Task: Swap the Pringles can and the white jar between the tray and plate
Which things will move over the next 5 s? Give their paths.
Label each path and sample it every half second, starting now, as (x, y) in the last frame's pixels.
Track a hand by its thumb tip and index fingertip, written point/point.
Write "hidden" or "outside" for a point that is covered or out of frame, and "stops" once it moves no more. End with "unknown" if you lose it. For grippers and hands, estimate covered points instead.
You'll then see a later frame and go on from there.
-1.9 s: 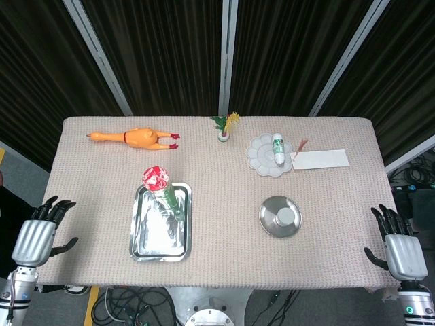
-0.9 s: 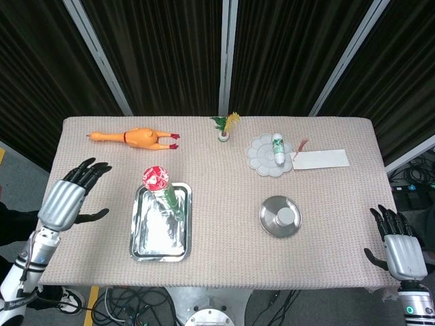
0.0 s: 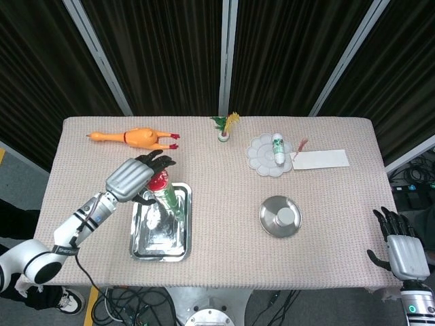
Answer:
green Pringles can with red lid: (162, 190) (163, 190) (194, 184) (226, 185) stops
left robot hand: (156, 201)/(175, 162) (157, 196)/(170, 171) (188, 193)/(204, 167) (220, 192)/(237, 169) (219, 192)/(245, 161) (177, 189)/(196, 151) (103, 210)/(106, 169) (94, 226)/(92, 187) (87, 236)/(81, 197) (79, 238)/(72, 199) (75, 239)/(67, 201)
right robot hand: (368, 250)/(373, 210) (369, 251)/(375, 211) (371, 250)/(379, 210) (374, 251)/(381, 211) (371, 251)/(379, 211) (352, 245)/(352, 206) (316, 232)/(303, 198) (296, 231)/(285, 204) (282, 230)/(272, 209) (246, 239)/(232, 221) (223, 244)/(197, 219)

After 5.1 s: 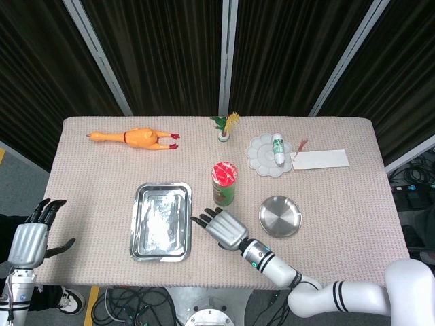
green Pringles can with red lid: (224, 184) (224, 184) (224, 184) (222, 184) (248, 179) (287, 198) (286, 208) (291, 207) stops
left robot hand: (75, 239)/(67, 201) (80, 240)/(73, 201) (84, 241)/(78, 202) (83, 241)/(76, 202) (88, 241)/(82, 202) (95, 240)/(92, 202) (96, 235)/(92, 196) (108, 235)/(107, 196) (149, 247)/(160, 211) (198, 247)/(224, 222) (206, 241)/(230, 221)
right robot hand: (220, 244)/(191, 217) (211, 224)/(180, 192) (228, 205)/(203, 166) (226, 191)/(209, 161) (253, 188)/(239, 157) (293, 206)/(281, 176) (290, 216)/(278, 188) (299, 221)/(286, 175) (330, 205)/(338, 152) (361, 198)/(384, 142) (371, 198)/(398, 143)

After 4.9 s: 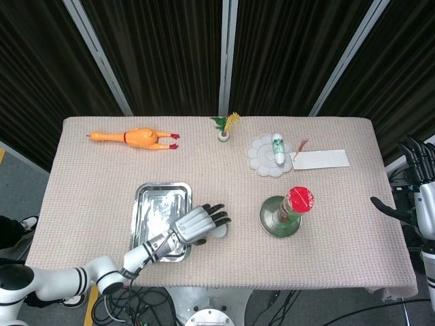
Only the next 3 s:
small white jar: (218, 229) (218, 229) (216, 230) (207, 223) hidden hidden (162, 209)
left robot hand: (206, 240)/(230, 220) (209, 244)/(230, 226) (214, 240)/(229, 227) (208, 232)/(222, 218) (177, 223)/(189, 205) (143, 218)/(152, 192) (121, 220)/(124, 185)
right robot hand: (371, 198)/(398, 143) (368, 198)/(396, 145) (368, 198)/(393, 145) (362, 198)/(385, 145) (351, 205)/(366, 153) (350, 218)/(360, 168) (360, 232)/(367, 184)

